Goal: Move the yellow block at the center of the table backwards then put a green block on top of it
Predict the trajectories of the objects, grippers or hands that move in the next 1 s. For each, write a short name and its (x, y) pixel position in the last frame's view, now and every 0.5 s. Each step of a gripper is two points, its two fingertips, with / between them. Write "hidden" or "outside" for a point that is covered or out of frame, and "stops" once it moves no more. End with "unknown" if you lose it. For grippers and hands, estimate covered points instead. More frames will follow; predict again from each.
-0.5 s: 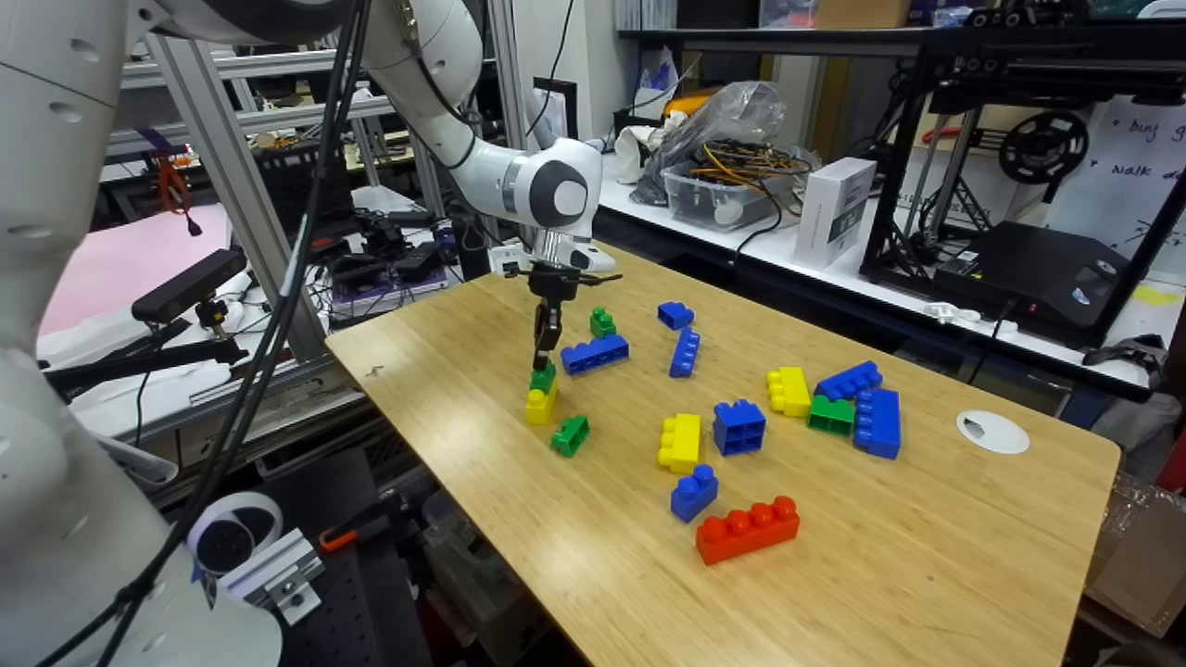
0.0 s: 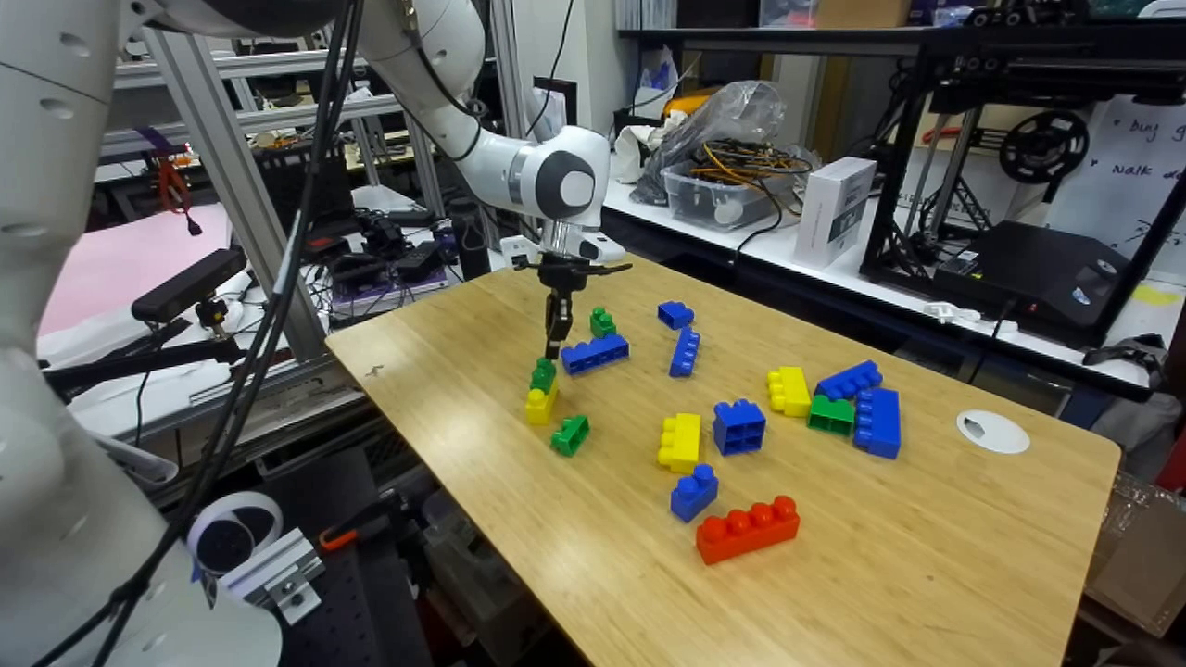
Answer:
gripper: (552, 358)/(552, 358) (581, 333)/(576, 327) (612, 343)/(589, 325)

